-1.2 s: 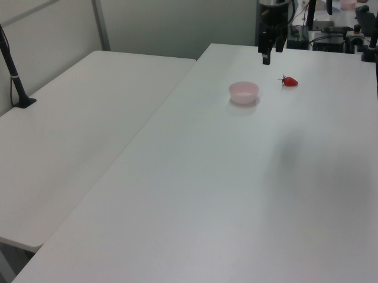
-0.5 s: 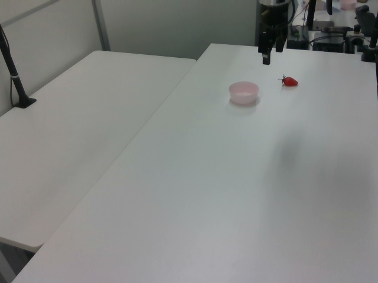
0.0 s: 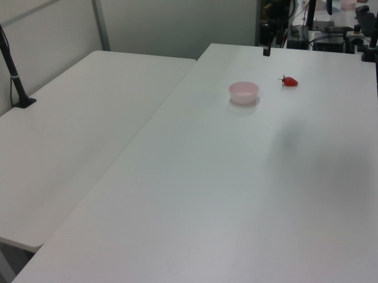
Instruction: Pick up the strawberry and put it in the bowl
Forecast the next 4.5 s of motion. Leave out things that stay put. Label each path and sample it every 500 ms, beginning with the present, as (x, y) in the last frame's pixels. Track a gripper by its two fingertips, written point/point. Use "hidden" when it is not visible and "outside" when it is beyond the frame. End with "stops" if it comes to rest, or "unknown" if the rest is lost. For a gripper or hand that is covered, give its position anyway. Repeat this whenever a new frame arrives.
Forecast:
red strawberry: (289, 81) (289, 81) (289, 81) (289, 82) (283, 78) (266, 71) (248, 81) (244, 91) (243, 95) (243, 96)
gripper: (278, 45)/(267, 55) (285, 46)/(274, 55) (292, 62)/(285, 72) (290, 78)/(287, 87) (287, 78)/(285, 83) (266, 69)/(262, 74) (249, 79)/(243, 84) (248, 85)/(239, 93) (241, 78)/(230, 89) (250, 68)/(240, 81)

